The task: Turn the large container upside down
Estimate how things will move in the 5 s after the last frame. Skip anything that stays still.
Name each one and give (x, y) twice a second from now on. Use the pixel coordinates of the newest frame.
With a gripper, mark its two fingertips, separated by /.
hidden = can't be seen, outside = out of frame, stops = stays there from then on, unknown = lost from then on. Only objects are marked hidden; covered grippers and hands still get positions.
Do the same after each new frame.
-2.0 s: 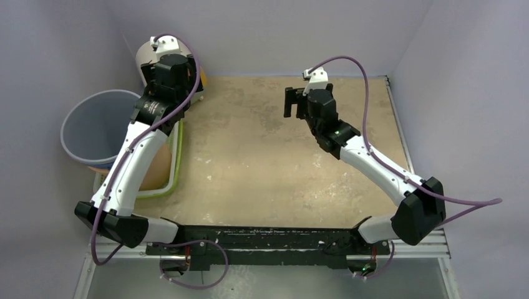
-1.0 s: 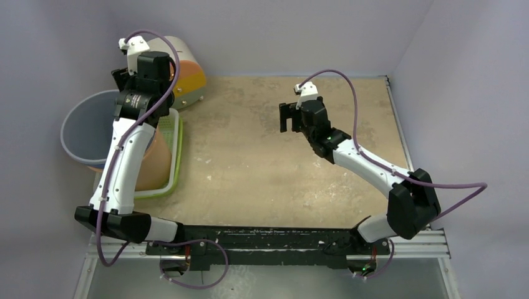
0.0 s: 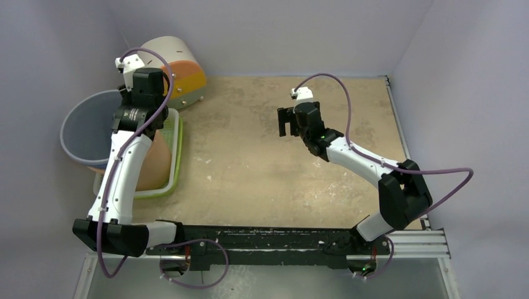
large grey bucket: (112, 136) (114, 138) (100, 126) (99, 131) (107, 138) (112, 139) (113, 138) (114, 137) (108, 135) (89, 127) (64, 102)
blue bucket: (117, 138) (118, 140) (105, 129) (105, 133) (113, 140) (117, 141) (118, 140) (119, 140) (119, 140) (117, 140) (118, 133)
orange bucket: (126, 146) (127, 147) (117, 135) (117, 140) (123, 147) (126, 147) (127, 147) (128, 146) (128, 146) (127, 146) (128, 141)
robot's left gripper: (136, 108)/(146, 103) (147, 106)/(148, 106) (134, 89)/(136, 88) (128, 97)/(130, 96) (133, 105)/(139, 103) (131, 102)/(135, 101) (138, 100)/(150, 95) (145, 104)/(154, 101) (147, 105)/(149, 104) (120, 91)/(121, 90) (77, 48)/(79, 47)

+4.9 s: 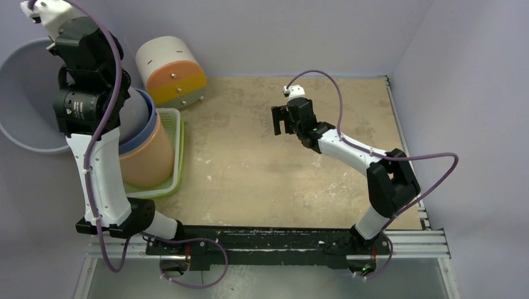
large grey bucket: (66, 100) (46, 114) (48, 79) (148, 52) (200, 90) (206, 115) (220, 116) stops
robot's left gripper: (82, 49)/(84, 48) (42, 59)/(44, 57) (28, 30)/(30, 28) (140, 12)/(142, 11) (216, 54)/(217, 53) (227, 86)/(229, 86) (226, 85)/(241, 85) (195, 66)/(217, 63) (141, 77)/(164, 68) (139, 82)/(161, 73) (132, 84)/(155, 74)
robot's right gripper: (276, 124)/(299, 119) (277, 117)/(300, 113) (280, 112)/(305, 108) (316, 89)/(343, 92) (319, 90)/(346, 93) (319, 101)/(344, 104) (319, 102)/(345, 105) (312, 94)/(339, 93) (239, 91)/(259, 76) (206, 126)/(219, 107) (207, 125)/(220, 105)

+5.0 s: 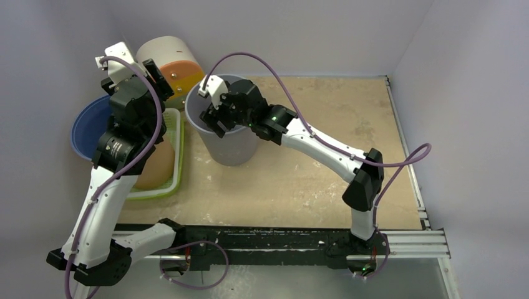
large grey bucket: (224, 117) (225, 117) (225, 117) (234, 114) (252, 106) (252, 105) (244, 128) (254, 122) (276, 107) (284, 108) (288, 114)
robot's left gripper: (133, 84)/(155, 74) (135, 84)/(157, 74) (133, 84)/(155, 74) (129, 86)/(152, 75) (123, 83)/(146, 72) (120, 79)/(144, 67) (122, 78)/(146, 67) (122, 74)/(146, 63) (123, 74)/(148, 63) (129, 77)/(153, 66) (136, 81)/(160, 72)
robot's right gripper: (207, 124)/(220, 104) (198, 133)/(210, 111) (199, 138)/(208, 121) (206, 129)/(207, 127) (252, 89)/(253, 89) (233, 96)/(234, 96) (254, 112)/(254, 112) (291, 104)/(291, 104) (309, 106)/(309, 106) (321, 119)/(321, 120) (324, 122)/(325, 124)

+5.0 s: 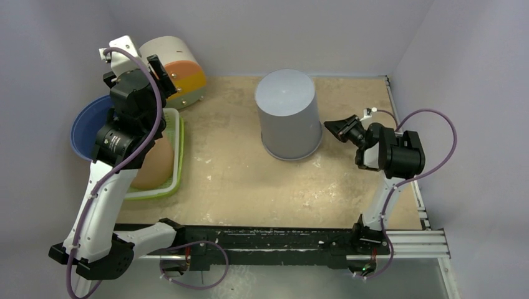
large grey bucket: (288, 115) (298, 113) (298, 113) (298, 113) (301, 113) (326, 107) (374, 105) (388, 106) (398, 107) stops
robot's left gripper: (136, 81)/(160, 72) (137, 84)/(162, 75) (149, 90)/(172, 83) (143, 87)/(168, 79) (141, 91)/(166, 82) (140, 95)/(165, 85) (141, 96)/(165, 86) (143, 97)/(168, 88) (145, 102)/(169, 95) (139, 107)/(152, 102) (142, 111)/(154, 108)
robot's right gripper: (325, 122)/(325, 124) (333, 118)/(339, 123) (343, 78)/(364, 82) (247, 78)/(268, 67) (221, 116)/(241, 104) (266, 115)/(287, 110) (309, 106)/(331, 107) (329, 109)/(351, 113) (316, 101)/(340, 102) (295, 103)/(319, 100) (295, 106)/(319, 103)

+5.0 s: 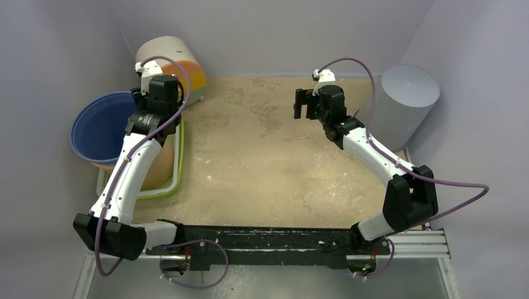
blue bucket: (118, 138) (114, 137) (108, 135) (112, 131) (117, 118) (117, 106) (143, 86) (206, 107) (239, 110) (257, 111) (256, 112)
orange bucket: (128, 145) (124, 143) (120, 142) (123, 138) (130, 124) (134, 110) (162, 89) (217, 110) (249, 113) (269, 111) (269, 112)
robot's left gripper: (143, 110)/(154, 107) (149, 112)/(151, 112) (127, 85)/(129, 84) (144, 97)/(146, 96) (156, 93)/(157, 92) (134, 66)/(136, 65) (154, 57)/(156, 56) (217, 86)/(218, 86) (237, 89)/(238, 89) (246, 93)/(247, 93) (246, 94)/(247, 94)
robot's right gripper: (295, 106)/(319, 103) (295, 107)/(319, 105) (295, 107)/(319, 105) (294, 110)/(317, 107) (288, 110)/(310, 106) (285, 108)/(307, 104) (287, 107)/(309, 103) (291, 100)/(314, 97) (282, 97)/(305, 92) (261, 104)/(283, 95) (248, 100)/(270, 90)

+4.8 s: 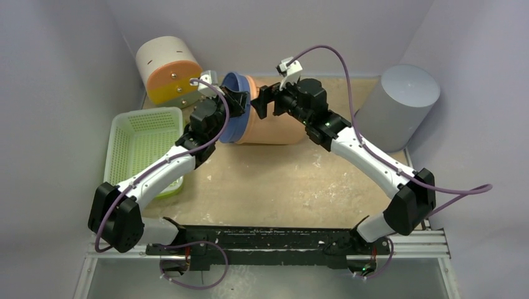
blue bucket: (257, 111) (255, 113) (228, 120) (212, 119) (224, 105) (236, 102) (238, 103) (236, 107) (220, 91) (194, 68) (169, 56)
orange bucket: (269, 111) (267, 113) (241, 120) (227, 120) (239, 108) (251, 105) (254, 106) (253, 111) (250, 114) stops
robot's left gripper: (246, 93)/(248, 93) (243, 98)/(244, 97) (222, 109)/(223, 109) (213, 98)/(215, 98) (234, 83)/(235, 83) (243, 81)/(245, 80) (247, 81)/(249, 80) (238, 87)/(240, 87) (226, 79)/(227, 79) (194, 44)/(196, 44) (157, 30)/(159, 29)
robot's right gripper: (252, 101)/(274, 90) (248, 97)/(272, 89) (258, 98)/(283, 93) (274, 114)/(298, 109) (272, 88)/(299, 82) (255, 98)/(279, 89) (249, 99)/(271, 91) (250, 94)/(274, 88) (258, 87)/(283, 84) (275, 100)/(300, 97) (283, 99)/(308, 97)

